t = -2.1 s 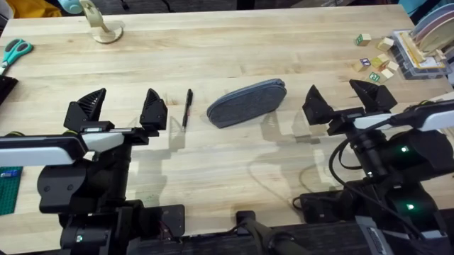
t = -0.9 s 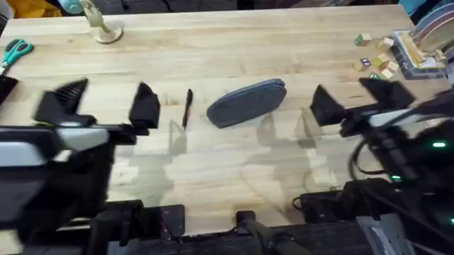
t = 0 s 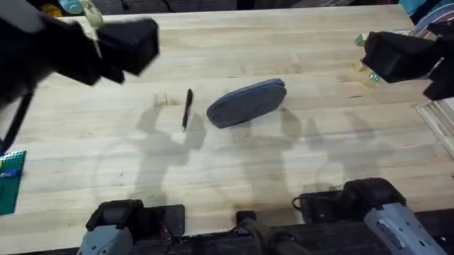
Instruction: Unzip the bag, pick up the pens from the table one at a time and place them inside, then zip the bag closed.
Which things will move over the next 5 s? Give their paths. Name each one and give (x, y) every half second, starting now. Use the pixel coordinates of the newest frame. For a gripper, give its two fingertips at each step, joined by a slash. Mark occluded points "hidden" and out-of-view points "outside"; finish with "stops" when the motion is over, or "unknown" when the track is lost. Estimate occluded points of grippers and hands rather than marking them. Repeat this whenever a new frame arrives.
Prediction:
robot's left gripper: outside/(147, 11) (155, 38)/(190, 77) (194, 66)/(210, 102) (218, 88)/(226, 116) (225, 97)/(231, 122) (225, 97)/(231, 120) (228, 106)/(228, 106) stops
robot's right gripper: (375, 30)/(435, 21) (375, 30)/(435, 21) (375, 30)/(435, 21) (375, 30)/(435, 21) (371, 31)/(429, 21) (371, 31)/(428, 21) (370, 32)/(428, 22) (345, 38)/(392, 30) (300, 50)/(329, 49) (295, 54)/(312, 62) (289, 64)/(304, 74)

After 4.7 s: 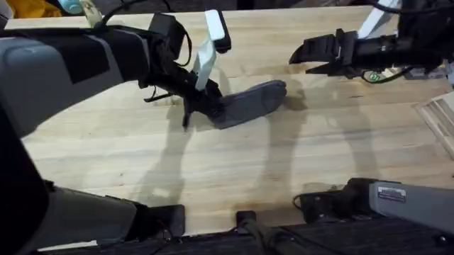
robot's right gripper: (291, 59)/(307, 69) (289, 65)/(304, 76) (289, 65)/(304, 76) (287, 69)/(302, 78) (275, 77)/(291, 85) (270, 81)/(281, 85) (280, 77)/(280, 77) (282, 74)/(282, 74) (281, 62)/(281, 62) (281, 58)/(281, 58) (294, 66)/(318, 60)

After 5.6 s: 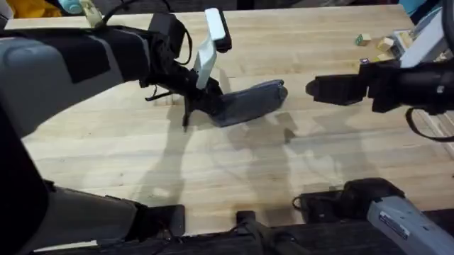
robot's right gripper: (308, 85)/(339, 80) (310, 87)/(341, 86) (301, 89)/(330, 94) (284, 87)/(311, 92) (270, 92)/(293, 94) (269, 91)/(289, 93) (278, 93)/(279, 93) (279, 90)/(279, 90) (252, 87)/(252, 87) (226, 91)/(226, 91) (218, 98)/(220, 96)

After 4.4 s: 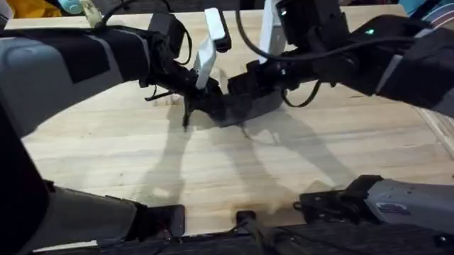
robot's left gripper: (228, 103)/(228, 103) (228, 103)/(228, 103) (228, 103)/(228, 103) (225, 91)/(232, 117) (225, 90)/(231, 117) (210, 83)/(219, 124) (192, 105)/(206, 166) (190, 110)/(205, 173) (174, 107)/(197, 163) (149, 104)/(187, 142) (148, 104)/(187, 141)
robot's right gripper: (230, 89)/(230, 88) (220, 97)/(220, 97) (220, 121)/(245, 102) (231, 120)/(256, 96) (250, 111)/(276, 86) (261, 95)/(284, 60) (264, 54)/(264, 54) (263, 78)/(263, 78) (253, 88)/(253, 88) (253, 83)/(253, 82) (256, 87)/(256, 87)

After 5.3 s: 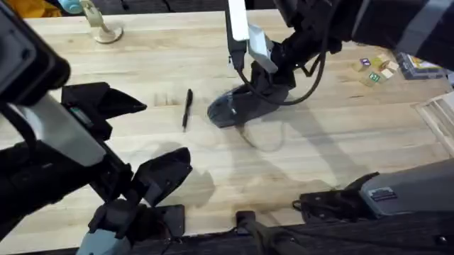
robot's left gripper: (148, 104)/(187, 141) (148, 104)/(187, 141) (148, 104)/(187, 141) (148, 110)/(186, 147) (148, 109)/(186, 146) (148, 113)/(186, 149) (146, 109)/(185, 145) (138, 93)/(181, 123) (162, 91)/(196, 93) (165, 101)/(197, 103) (171, 104)/(200, 106)
robot's right gripper: (249, 89)/(249, 89) (243, 94)/(243, 94) (245, 112)/(240, 83) (250, 105)/(248, 70) (261, 105)/(268, 65) (260, 105)/(276, 72) (264, 110)/(284, 82) (290, 99)/(318, 65) (301, 90)/(335, 53) stops

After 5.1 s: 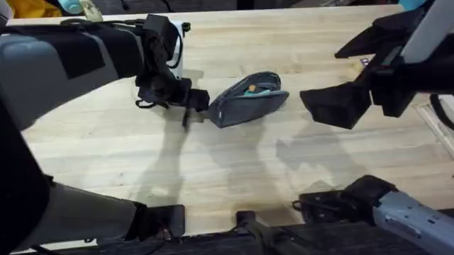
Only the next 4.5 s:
black pen: (187, 109) (182, 108) (179, 100) (194, 59) (236, 52) (275, 59) (278, 82) (262, 95) hidden hidden
robot's left gripper: (170, 104)/(199, 106) (181, 102)/(181, 102) (183, 96)/(183, 96) (193, 51)/(193, 51) (245, 45)/(246, 45) (280, 57)/(280, 58) (282, 80)/(282, 80) (261, 93)/(262, 93) (250, 84)/(262, 101) (250, 71)/(270, 99)
robot's right gripper: (301, 90)/(335, 53) (301, 90)/(336, 53) (301, 90)/(336, 53) (301, 90)/(336, 53) (308, 90)/(344, 52) (327, 92)/(369, 48) stops

